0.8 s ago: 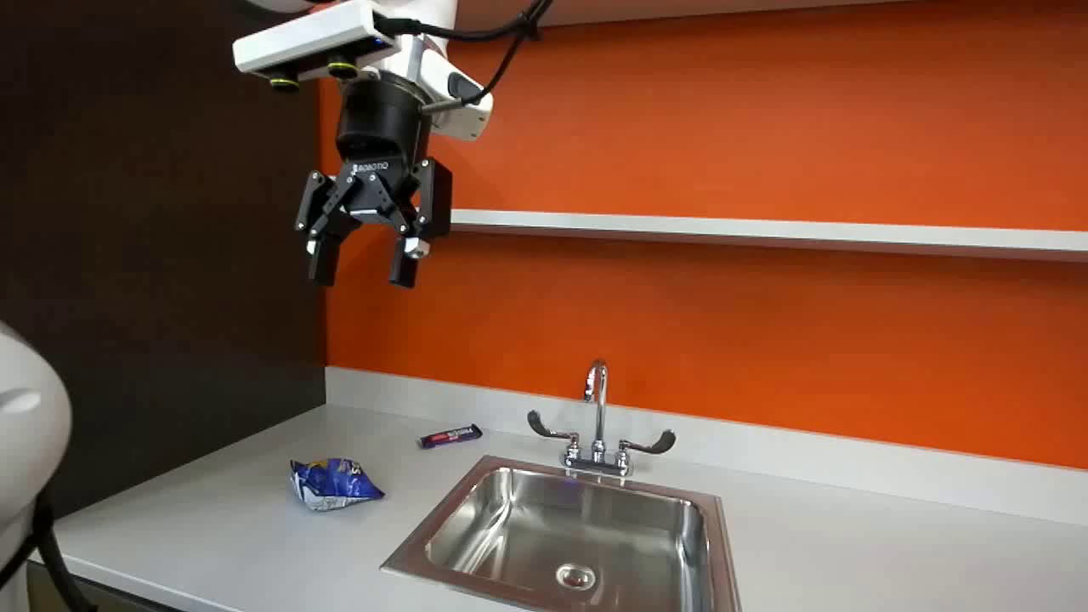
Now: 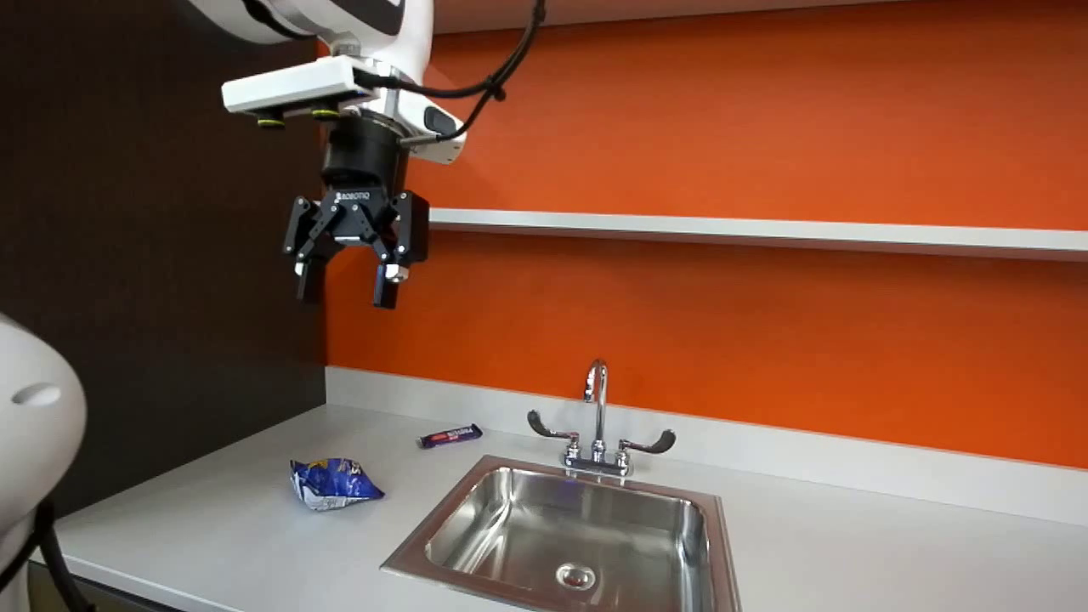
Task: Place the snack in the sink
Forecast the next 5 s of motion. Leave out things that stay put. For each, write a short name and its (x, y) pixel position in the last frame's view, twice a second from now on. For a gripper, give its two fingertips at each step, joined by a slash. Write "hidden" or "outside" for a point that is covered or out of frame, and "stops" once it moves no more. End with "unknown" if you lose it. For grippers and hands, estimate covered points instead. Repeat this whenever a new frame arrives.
gripper: (388, 309)/(315, 305) (347, 349)/(288, 345) (330, 393)/(280, 389) (336, 424)/(291, 419) (345, 435)/(302, 429) (347, 444)/(305, 438) (357, 456)/(317, 450) (365, 464)/(326, 458) (365, 468)/(327, 462) (353, 476)/(337, 474) (348, 480)/(347, 480)

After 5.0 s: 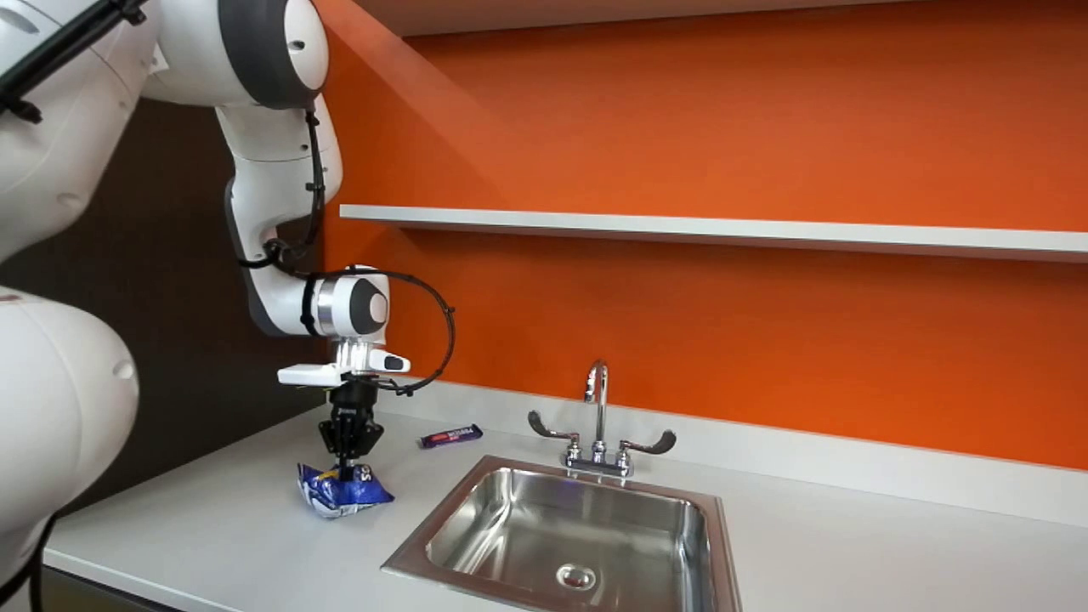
blue snack bag: (343, 490) (366, 467) (400, 439) (456, 441) (488, 477) (518, 512) (518, 541) (519, 557) (517, 573) stops
gripper: (348, 480)/(347, 480) (369, 458)/(368, 458) (400, 423)/(399, 423) (457, 429)/(456, 429) (509, 459)/(509, 459) (517, 501)/(517, 501) (517, 532)/(516, 532) (518, 549)/(518, 549) (519, 564)/(513, 561) (532, 546)/(505, 533) (507, 537)/(463, 520)

